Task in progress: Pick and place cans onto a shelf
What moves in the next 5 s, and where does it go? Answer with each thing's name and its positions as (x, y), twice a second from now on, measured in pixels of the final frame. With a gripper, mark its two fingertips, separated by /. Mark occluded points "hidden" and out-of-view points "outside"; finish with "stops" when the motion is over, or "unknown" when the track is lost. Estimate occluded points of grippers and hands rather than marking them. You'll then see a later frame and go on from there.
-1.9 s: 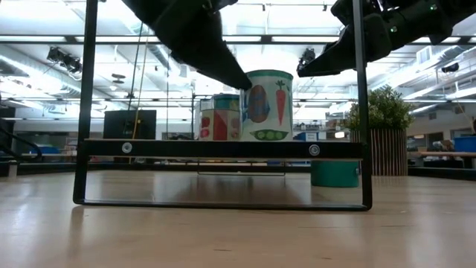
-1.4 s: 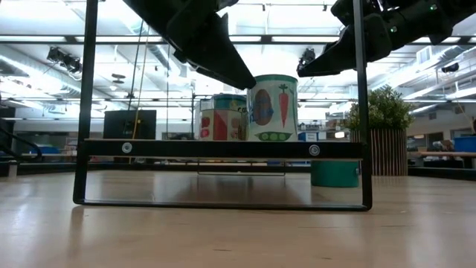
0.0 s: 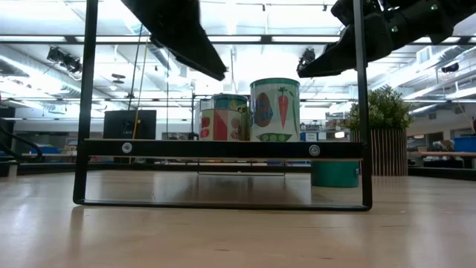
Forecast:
short green can: (335, 170) (335, 170) (335, 170) (335, 170) (335, 170) (335, 170) (335, 170) (335, 170) (335, 170) (344, 143) (340, 114)
robot's left gripper: (225, 79)/(227, 72) (207, 82)/(201, 87) (190, 86)/(184, 92) (167, 94)/(163, 99) (153, 77)/(152, 76) (144, 80)/(144, 78) (142, 72)/(141, 69) (143, 73)/(141, 69) (135, 87)/(134, 85) (132, 87)/(132, 87) (131, 81)/(131, 81)
robot's right gripper: (305, 71)/(299, 75) (321, 81)/(310, 91) (338, 69)/(320, 87) (335, 122)/(321, 123) (319, 148)/(316, 145) (331, 153)/(331, 150) (343, 172)/(341, 166) (321, 182)/(323, 173) (320, 184)/(322, 178) (342, 163)/(327, 164) (342, 121)/(317, 130)

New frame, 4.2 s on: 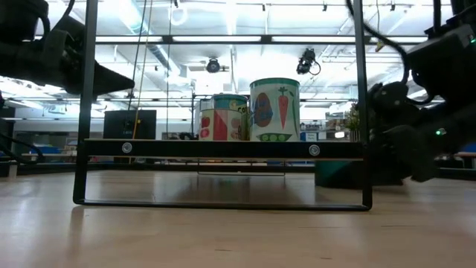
short green can: (338, 170) (347, 124) (335, 106) (336, 100) (314, 118) (313, 121) (313, 123) (314, 123) (315, 123) stops
robot's left gripper: (134, 84)/(133, 83) (132, 87)/(132, 87) (129, 81)/(129, 81) (125, 78)/(125, 78) (124, 85)/(124, 85) (124, 87)/(124, 87) (124, 90)/(124, 90) (123, 92)/(123, 92) (122, 95)/(122, 95) stops
robot's right gripper: (326, 184)/(325, 179) (348, 136)/(326, 143) (334, 113)/(310, 124) (335, 105)/(307, 118) (310, 131)/(286, 136) (310, 137)/(284, 141) (313, 142)/(285, 145) (316, 139)/(286, 142) (320, 132)/(288, 136) (324, 134)/(292, 137) (333, 142)/(297, 143)

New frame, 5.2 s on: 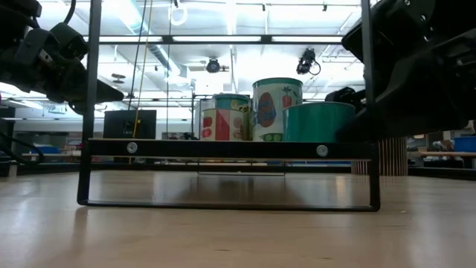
short green can: (319, 123) (322, 123) (322, 124) (306, 124) (299, 124) stops
robot's left gripper: (122, 97)/(122, 97) (122, 97)/(122, 97) (122, 97)/(122, 97) (122, 97)/(122, 97) (122, 98)/(122, 98) (122, 97)/(122, 97) (125, 83)/(125, 83) (122, 61)/(122, 61) (115, 54)/(115, 54) (114, 54)/(113, 53) (114, 49)/(113, 48)
robot's right gripper: (336, 143)/(300, 144) (356, 128)/(317, 131) (363, 143)/(329, 141) (335, 129)/(317, 133) (328, 126)/(313, 131) (349, 106)/(328, 109) (363, 92)/(348, 100) (370, 63)/(352, 78) (370, 50)/(350, 65) (366, 39)/(353, 53) (372, 40)/(363, 56)

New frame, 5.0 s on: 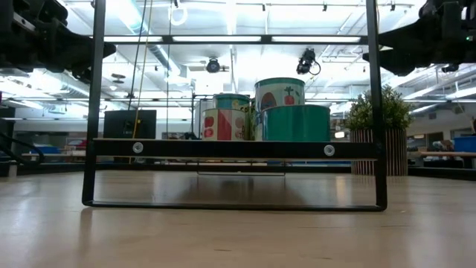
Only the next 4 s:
robot's right gripper: (372, 40)/(363, 56) (365, 51)/(360, 70) (364, 65)/(360, 75) stops

